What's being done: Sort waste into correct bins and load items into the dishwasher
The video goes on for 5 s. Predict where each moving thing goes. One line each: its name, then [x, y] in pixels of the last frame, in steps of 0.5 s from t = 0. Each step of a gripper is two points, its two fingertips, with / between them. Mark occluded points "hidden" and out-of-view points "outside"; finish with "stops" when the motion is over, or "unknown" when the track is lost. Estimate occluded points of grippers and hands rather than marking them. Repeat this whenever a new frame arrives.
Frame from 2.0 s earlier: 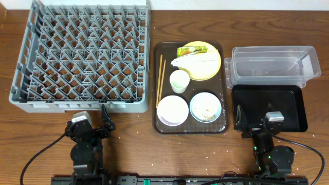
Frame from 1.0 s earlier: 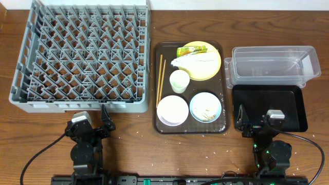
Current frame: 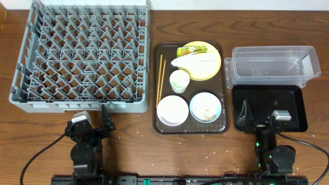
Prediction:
white paper napkin: [195, 61] [195, 61] [195, 61] [195, 61] [195, 61] [195, 62] [223, 61] [250, 59] [265, 59] [262, 60] [264, 68]
green snack wrapper: [192, 50] [192, 50] [192, 50] [192, 50] [192, 50] [192, 52] [225, 56] [258, 60] [276, 65] [273, 71] [271, 79]
robot's right gripper: [246, 101]/[273, 102] [249, 82]/[282, 75] [222, 36]/[249, 25] [193, 42]/[214, 29] [191, 62]/[203, 44] [192, 67]/[199, 54] [196, 60]/[196, 60] [245, 20]/[245, 20] [296, 57]/[296, 57] [289, 52]/[286, 68] [252, 32]/[275, 46]

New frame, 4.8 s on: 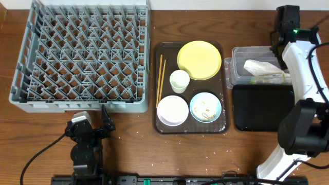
robot's right gripper: [282, 38]/[291, 60] [206, 64]/[227, 65] [192, 94]/[203, 94] [191, 92]/[204, 91] [198, 104]/[210, 101] [217, 112]/[231, 109] [194, 103]/[208, 97] [194, 125]/[201, 120] [197, 121]/[199, 119] [195, 119]/[198, 117] [197, 116]/[197, 116]

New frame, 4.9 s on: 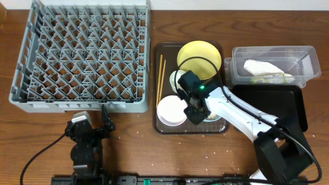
light blue bowl: [208, 107] [228, 106] [249, 105] [263, 106] [274, 100] [278, 99] [280, 100] [279, 99] [278, 98] [274, 97] [230, 91]
rice and food scraps: [208, 109] [229, 112] [250, 114] [265, 118] [272, 118] stops
robot's right gripper: [197, 116]/[197, 116] [219, 97]/[219, 97] [246, 99]/[246, 99] [263, 103]/[263, 103] [280, 95]/[280, 95] [286, 95]/[286, 95] [286, 95]/[286, 95] [287, 95]/[287, 95] [284, 92]/[284, 92] [282, 92]/[282, 92] [226, 87]/[226, 87]

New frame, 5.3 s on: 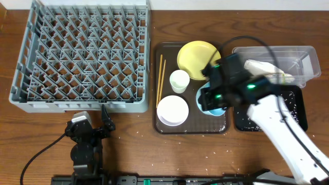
light blue bowl: [212, 100] [211, 105] stops
white cup: [179, 81] [179, 81] [179, 81] [181, 80] [185, 78] [198, 60] [206, 50] [197, 47] [179, 54] [165, 65] [150, 77]
robot's left gripper: [77, 114]/[103, 108] [77, 114]/[103, 108] [77, 114]/[103, 108] [77, 114]/[103, 108] [77, 114]/[103, 108] [79, 112]/[105, 107] [95, 89]/[117, 86] [135, 73]/[140, 61] [147, 84]/[148, 74] [149, 89]/[149, 79] [149, 89]/[149, 79]
robot's right gripper: [199, 102]/[199, 102] [197, 112]/[197, 112] [184, 90]/[195, 87] [183, 76]/[193, 75] [189, 83]/[189, 83] [219, 53]/[219, 53] [214, 52]/[214, 52] [210, 42]/[210, 42] [177, 58]/[177, 58] [154, 71]/[154, 71] [147, 78]/[147, 78]

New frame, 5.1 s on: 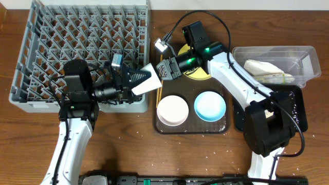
white cup: [147, 80] [148, 75] [143, 74] [130, 76] [118, 75] [131, 92] [131, 93] hidden hidden [131, 93] [131, 93]
robot's left gripper: [149, 88]/[149, 79] [147, 84]/[148, 79] [143, 76]/[145, 71] [119, 84]/[128, 74] [116, 84]/[131, 78] [125, 94]/[139, 90] [121, 97]/[143, 91] [137, 83]/[161, 81] [162, 94]/[182, 103] [165, 99]/[180, 110] [172, 105]/[173, 105]
robot's right gripper: [147, 78]/[147, 78] [147, 78]/[148, 78] [175, 56]/[180, 58] [194, 56]/[206, 56] [201, 60]/[215, 60] [202, 61]/[216, 61] [202, 62]/[216, 61] [216, 57]/[231, 57] [222, 57]/[238, 57] stops

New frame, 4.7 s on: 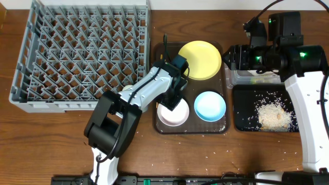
pale pink bowl: [173, 111] [180, 110] [184, 106] [175, 91] [137, 59] [120, 53] [108, 52] [113, 54] [111, 67] [113, 71] [113, 71]
robot's left gripper: [168, 103]/[176, 108] [172, 105]/[173, 105] [176, 103]/[177, 103] [166, 90]/[167, 90] [115, 54]/[116, 54] [92, 51]/[93, 51] [101, 51]/[102, 51] [106, 52]/[107, 52] [107, 56]/[108, 56] [111, 60]/[114, 60] [88, 61]/[109, 52]

